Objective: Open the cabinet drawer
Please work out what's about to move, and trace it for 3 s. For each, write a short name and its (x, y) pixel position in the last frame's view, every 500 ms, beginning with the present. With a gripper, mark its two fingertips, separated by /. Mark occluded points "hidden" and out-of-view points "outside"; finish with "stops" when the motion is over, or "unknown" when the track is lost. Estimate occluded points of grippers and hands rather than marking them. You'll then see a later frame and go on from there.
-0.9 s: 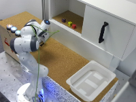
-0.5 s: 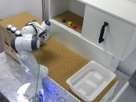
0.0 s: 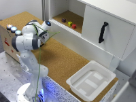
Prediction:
wooden cabinet drawer: (27, 40) (27, 40) (28, 41) (28, 41) (30, 43) (32, 44) (34, 45)
gripper: (41, 41)/(37, 36) (40, 40)/(38, 37) (39, 39)/(38, 38) (40, 40)/(39, 38) (42, 41)/(41, 39) (45, 42)/(44, 41) (47, 44)/(46, 42)

